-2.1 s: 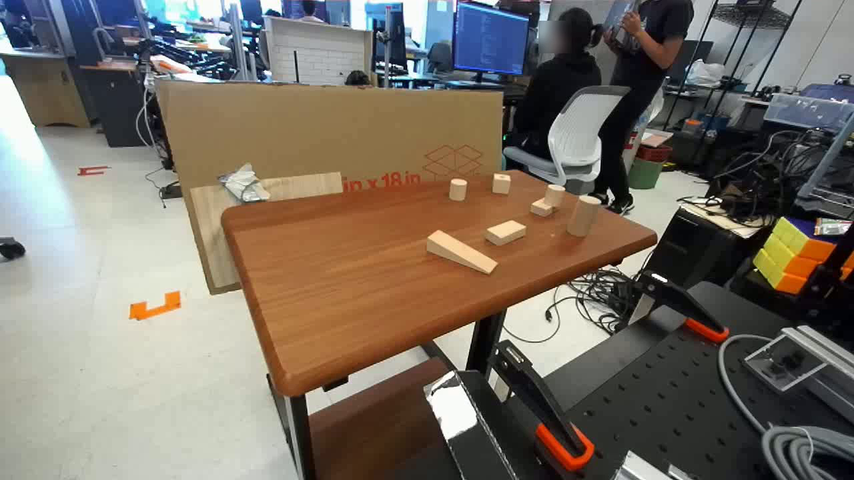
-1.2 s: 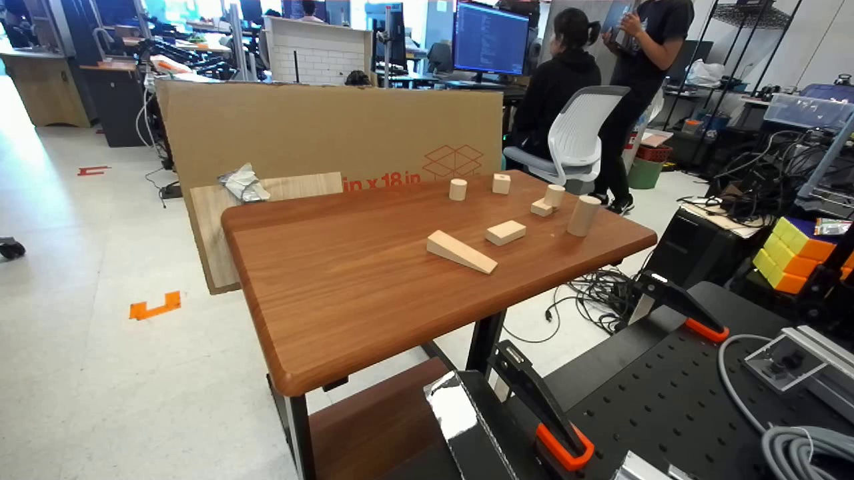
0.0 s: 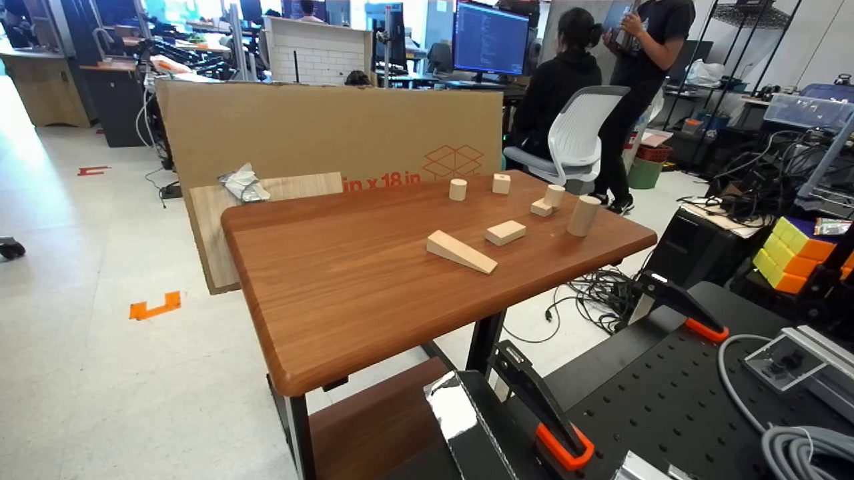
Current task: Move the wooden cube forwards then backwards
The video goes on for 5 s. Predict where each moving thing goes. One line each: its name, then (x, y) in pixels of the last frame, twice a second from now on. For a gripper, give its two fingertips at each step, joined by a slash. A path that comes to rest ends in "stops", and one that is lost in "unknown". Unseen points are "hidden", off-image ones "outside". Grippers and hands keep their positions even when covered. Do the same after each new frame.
gripper: outside (698, 28)/(663, 23) (632, 64)/(593, 63) (590, 105)/(551, 106) (555, 141)/(518, 146) (547, 147)/(508, 151) (547, 156)/(505, 158) (543, 167)/(499, 167) (535, 176)/(491, 176) (526, 190)/(494, 190) (508, 189)/(493, 189)

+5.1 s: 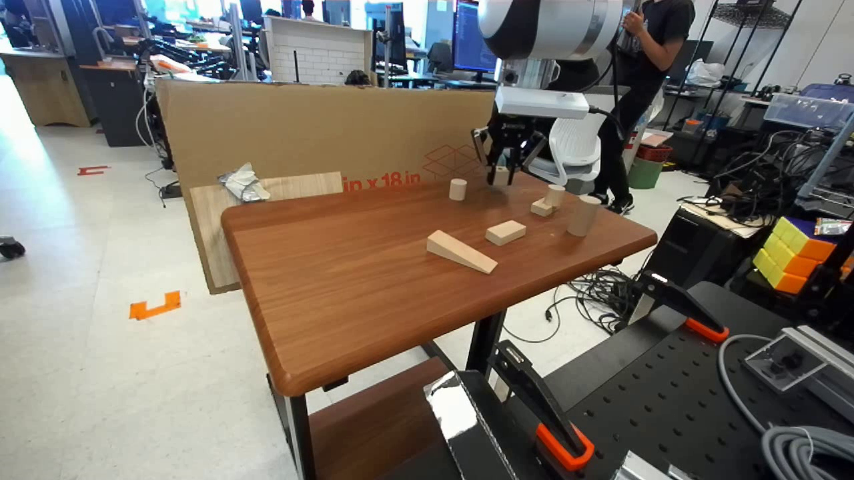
wooden cube: (500, 176) (535, 174) (569, 172) (583, 188) (584, 194) (584, 196) (584, 196) (586, 196) (575, 186) (546, 177) (509, 178)
gripper: (507, 185)/(491, 185) (528, 160)/(512, 159) (579, 175)/(562, 174) (591, 197)/(574, 197) (600, 204)/(573, 204) (600, 190)/(554, 189) (610, 196)/(564, 195) (599, 206)/(576, 206) (587, 199)/(570, 199) (555, 182)/(539, 182) (515, 190)/(499, 190)

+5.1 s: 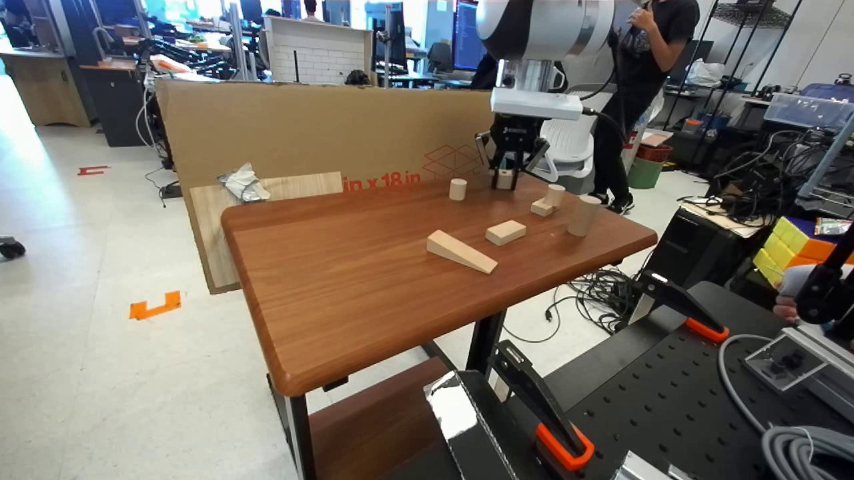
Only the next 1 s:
gripper: (512, 190)/(496, 189) (515, 191)/(496, 190) (532, 162)/(489, 161)

